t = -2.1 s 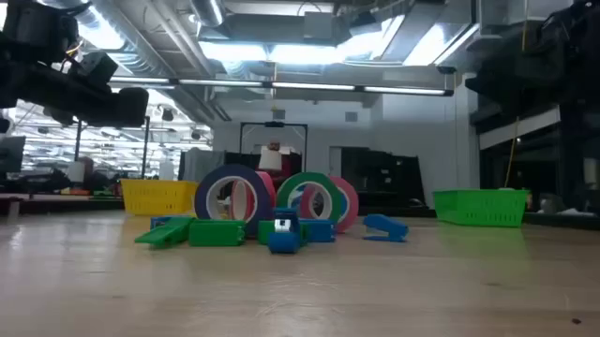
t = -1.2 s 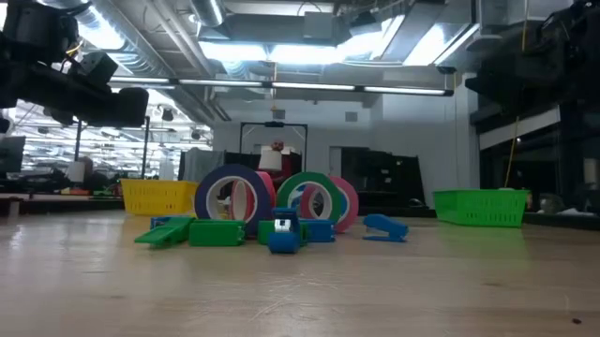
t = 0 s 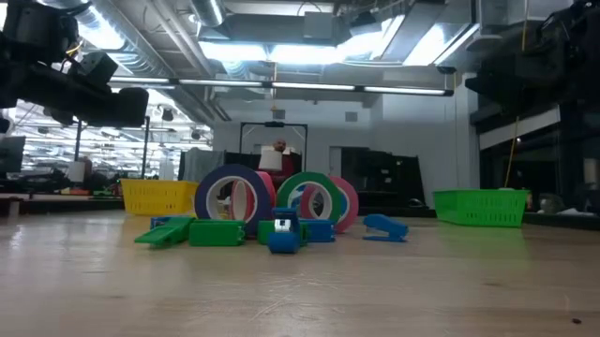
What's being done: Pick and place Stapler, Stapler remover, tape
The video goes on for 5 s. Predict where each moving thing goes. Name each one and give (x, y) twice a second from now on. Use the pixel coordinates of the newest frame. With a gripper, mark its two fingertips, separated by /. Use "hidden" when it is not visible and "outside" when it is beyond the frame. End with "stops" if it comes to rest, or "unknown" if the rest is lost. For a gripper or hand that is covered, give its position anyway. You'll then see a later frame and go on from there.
pink tape roll: (330, 205) (330, 205) (330, 205) (330, 205) (330, 205) (330, 205) (330, 205) (337, 194) (364, 144) (390, 93) (428, 102)
robot's right gripper: (486, 60)/(471, 78) (487, 49)/(471, 73) (479, 48)/(465, 66) (441, 62)/(429, 72) (383, 48)/(378, 60) (364, 117)/(358, 127) (326, 177)/(329, 177) (344, 186)/(345, 185) (352, 124)/(350, 127) (400, 62)/(397, 67) (445, 86)/(444, 86)

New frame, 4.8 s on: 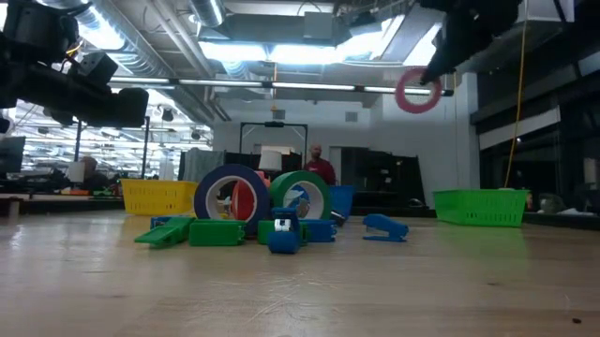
pink tape roll: (418, 91) (444, 119) (463, 155) (467, 188) hidden hidden hidden hidden hidden hidden hidden
robot's right gripper: (434, 75)/(431, 77) (455, 104)/(453, 102) (476, 148)/(475, 145) (477, 181)/(475, 177) (478, 195)/(475, 191) (467, 193)/(464, 186) (465, 187)/(463, 178) (435, 150)/(438, 144) (393, 117)/(396, 118) (378, 78)/(374, 85) (366, 46)/(357, 60)

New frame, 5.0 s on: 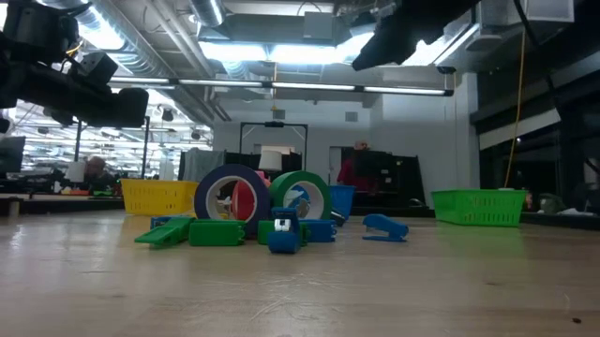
robot's right gripper: (366, 46)/(357, 60) (321, 89)/(315, 96) (316, 124)/(310, 124) (288, 99)/(287, 99) (288, 104)/(289, 103) (289, 109)/(291, 107) (294, 114)/(293, 113) (293, 111)/(291, 112) (293, 111)/(291, 112) (309, 98)/(293, 107) (317, 81)/(297, 96)

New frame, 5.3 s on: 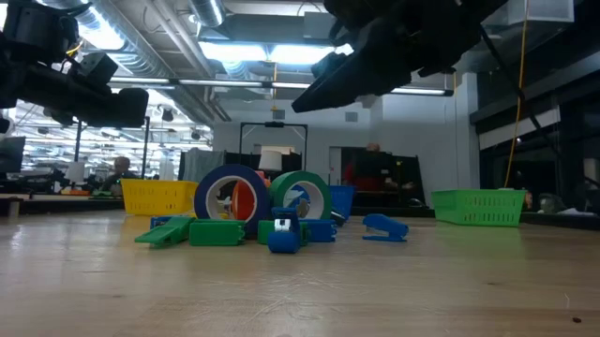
green tape roll: (300, 201) (300, 201) (300, 201) (311, 187) (344, 149) (385, 124) (425, 124) (451, 134) (463, 145) (468, 165) (470, 187)
robot's right gripper: (316, 89)/(297, 101) (306, 162)/(292, 162) (301, 178)/(294, 177) (298, 156)/(296, 157) (353, 128)/(351, 129) (387, 94)/(385, 96) (434, 109)/(432, 108) (456, 122)/(456, 120) (463, 127)/(463, 126) (472, 164)/(472, 161) (467, 178)/(468, 175)

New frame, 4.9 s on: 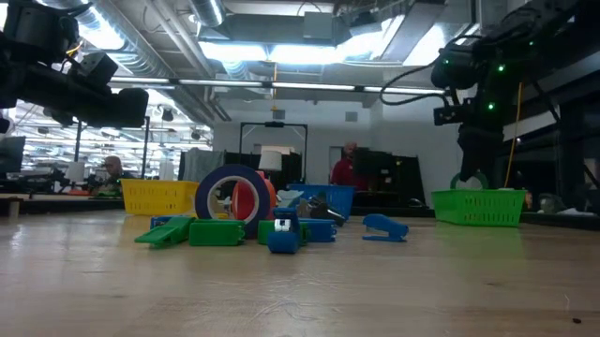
robot's right gripper: (469, 176)/(470, 173) (463, 186)/(464, 183) (464, 187)/(465, 182) (457, 176)/(458, 173) (440, 150)/(440, 149) (415, 124)/(415, 125) (386, 106)/(385, 108) (353, 126)/(351, 132) (315, 116)/(311, 123) (270, 94)/(265, 110) (216, 99)/(216, 112)

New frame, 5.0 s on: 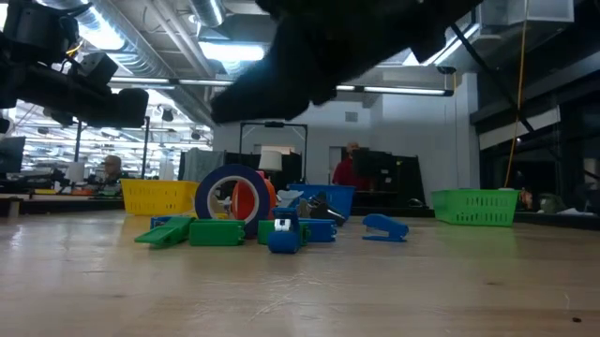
navy blue tape roll: (232, 201) (232, 201) (232, 201) (227, 197) (218, 167) (238, 113) (294, 96) (359, 111) (403, 133) (425, 145) (437, 145)
robot's right gripper: (216, 99)/(216, 112) (229, 143)/(230, 144) (230, 173)/(231, 170) (225, 168)/(226, 168) (208, 128)/(212, 133) (238, 78)/(240, 86) (295, 67)/(293, 72) (363, 89)/(362, 91) (410, 122)/(411, 123) (427, 133)/(430, 132) (440, 132)/(444, 131)

